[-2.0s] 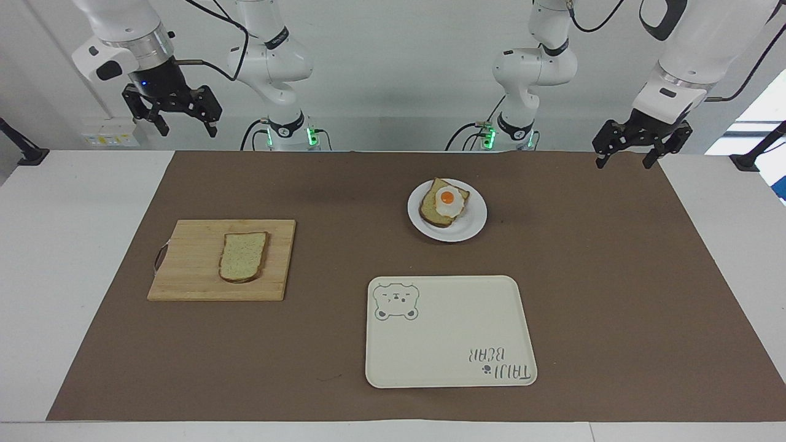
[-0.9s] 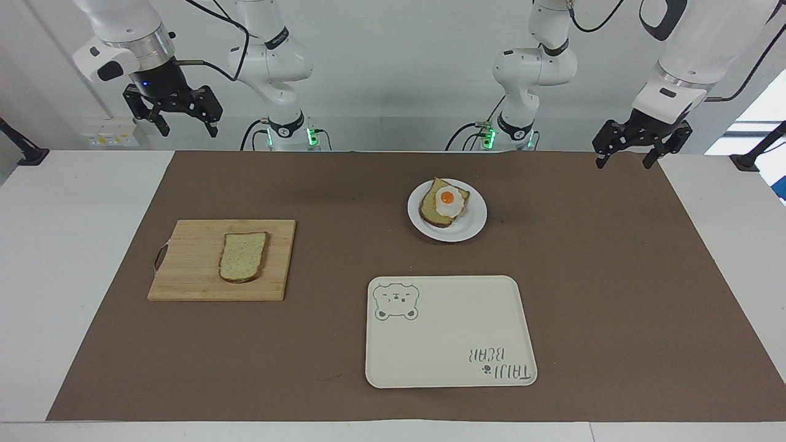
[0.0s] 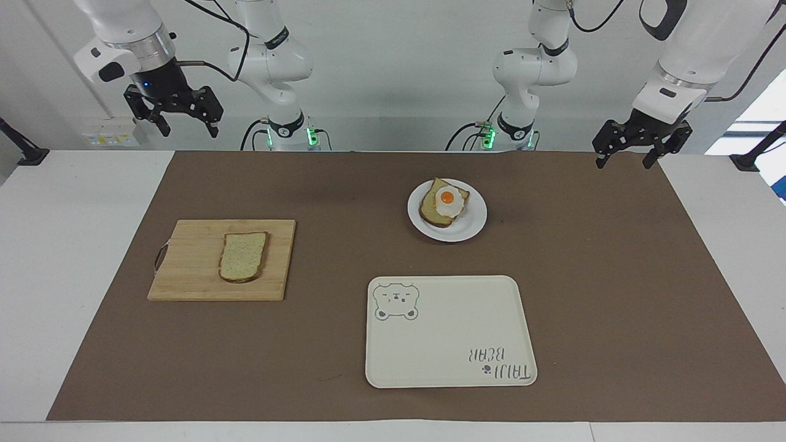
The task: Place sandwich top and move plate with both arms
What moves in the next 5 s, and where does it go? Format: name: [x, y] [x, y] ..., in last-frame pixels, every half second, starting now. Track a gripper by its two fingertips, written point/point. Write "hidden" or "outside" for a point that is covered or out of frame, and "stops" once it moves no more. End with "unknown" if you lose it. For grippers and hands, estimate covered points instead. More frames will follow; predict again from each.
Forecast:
robot's right gripper: [169, 133]/[214, 134] [169, 133]/[214, 134] [169, 133]/[214, 134] [169, 133]/[214, 135] [174, 156]/[218, 157] [178, 190]/[220, 191] [184, 229]/[223, 231] [199, 245]/[234, 245] [204, 252]/[237, 252] [205, 256]/[237, 254] [221, 258]/[236, 257]

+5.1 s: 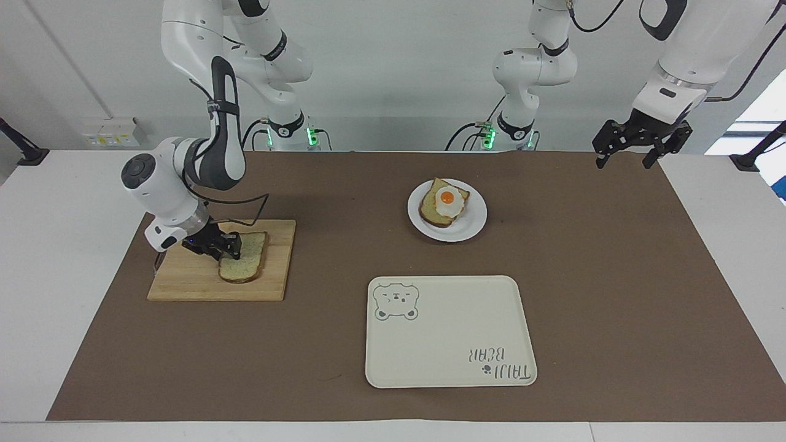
plain bread slice: [243, 257] [243, 257] [243, 257] [241, 254] [238, 235] [237, 230] [254, 232] [295, 236] [343, 228] [388, 215] [410, 205]
robot's right gripper: [224, 258]/[232, 258] [226, 258]/[228, 258] [226, 258]/[228, 258] [223, 253]/[225, 253] [219, 233]/[221, 232] [221, 226]/[223, 225] [258, 230]/[261, 230] [290, 232]/[292, 232] [331, 224]/[333, 223] [378, 207]/[380, 207] [415, 190]/[417, 189]

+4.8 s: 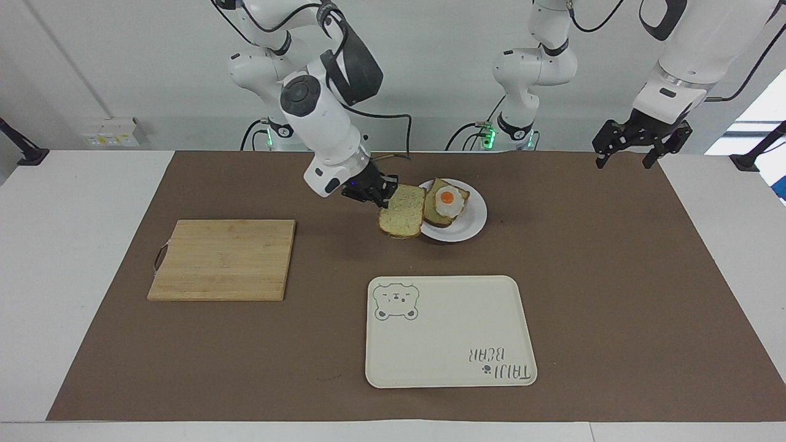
plain bread slice: [402, 211] [430, 192] [447, 183] [453, 187] [453, 190] stops
robot's left gripper: [602, 164]/[646, 164] [602, 164]/[646, 164] [602, 164]/[646, 164] [602, 164]/[646, 164] [602, 164]/[646, 164] [602, 164]/[646, 164] [602, 164]/[646, 164] [602, 164]/[646, 164] [602, 164]/[646, 164] [600, 160]/[643, 159] [586, 157]/[629, 159]
robot's right gripper: [409, 195]/[411, 194] [421, 180]/[423, 180] [434, 177]/[436, 176] [437, 184]/[439, 184] [439, 188]/[441, 188] [435, 192]/[437, 191] [435, 195]/[442, 193] [424, 196]/[453, 190] [402, 203]/[435, 198] [356, 210]/[391, 207] [314, 210]/[351, 212]

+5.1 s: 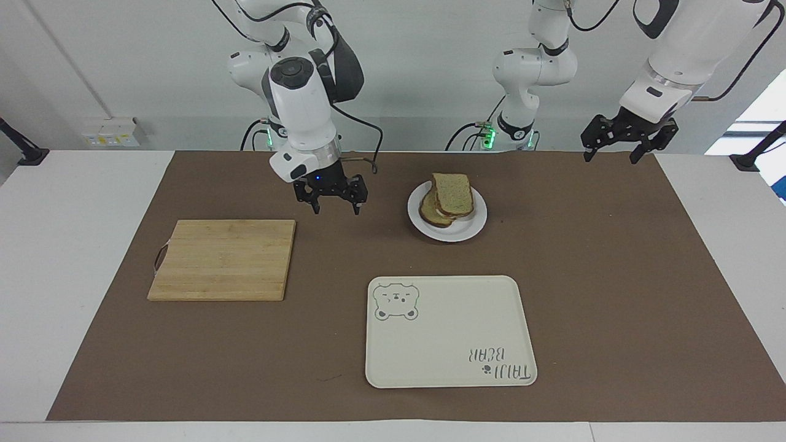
robot's left gripper: [582, 156]/[624, 159] [558, 153]/[596, 162] [550, 155]/[578, 171] [536, 165]/[555, 186] [515, 183]/[529, 203] [495, 196]/[506, 214] [485, 203]/[493, 218] [481, 201]/[488, 216] [475, 202]/[481, 213] [474, 205]/[477, 212] [475, 209]/[476, 210]
robot's right gripper: [310, 209]/[347, 211] [254, 188]/[293, 191] [218, 163]/[257, 167] [187, 139]/[229, 144] [172, 129]/[216, 133] stops

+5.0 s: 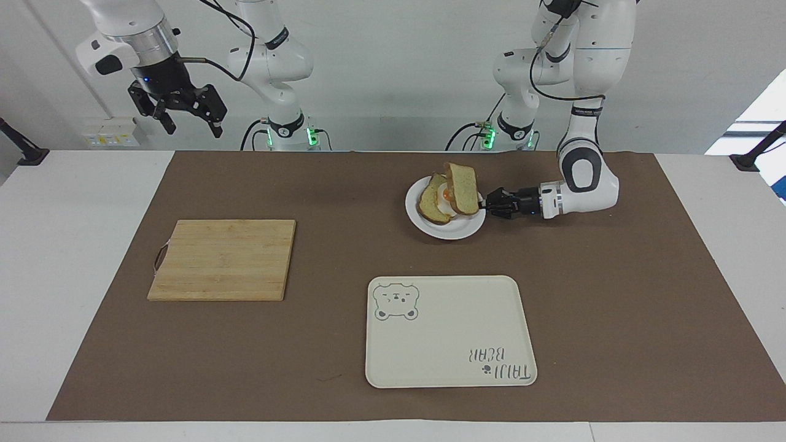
plain bread slice: [462, 189] [457, 192] [458, 192] [463, 194] [474, 196] [481, 208] [484, 232] [480, 259] [475, 268] [465, 291] [464, 299]
white round plate: [446, 207] [446, 207] [447, 208] [452, 209] [462, 213] [469, 228] [472, 253] [468, 279] [464, 289] [454, 311] [452, 317]
egg-topped bread slice: [441, 200] [441, 200] [442, 201] [447, 202] [457, 205] [465, 219] [467, 243] [463, 270] [459, 277] [449, 301] [448, 307]
fried egg: [450, 199] [450, 200] [450, 201] [456, 202] [467, 205] [474, 219] [478, 245] [474, 271] [469, 280] [459, 302] [458, 309]
robot's left gripper: [475, 209]/[476, 210] [475, 209]/[476, 210] [477, 210]/[478, 211] [483, 210]/[484, 211] [496, 211]/[497, 212] [507, 226]/[508, 226] [513, 246]/[513, 246] [509, 272]/[510, 273] [501, 290]/[502, 291] [492, 306]/[492, 306] [490, 314]/[490, 314]

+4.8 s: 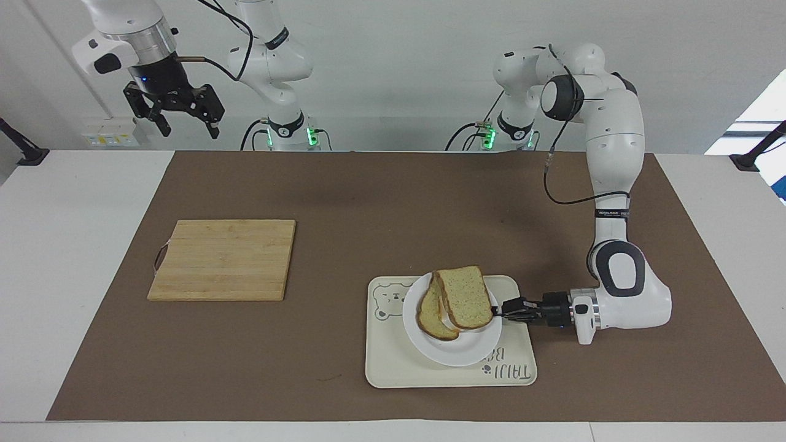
robot's left gripper: [489, 313]/[490, 313] [490, 315]/[490, 315] [490, 315]/[490, 315] [493, 316]/[494, 316] [495, 315]/[496, 316] [496, 318]/[496, 318] [495, 318]/[497, 319] [504, 310]/[515, 320] [522, 309]/[539, 318] [548, 305]/[580, 311] [578, 285]/[617, 290]

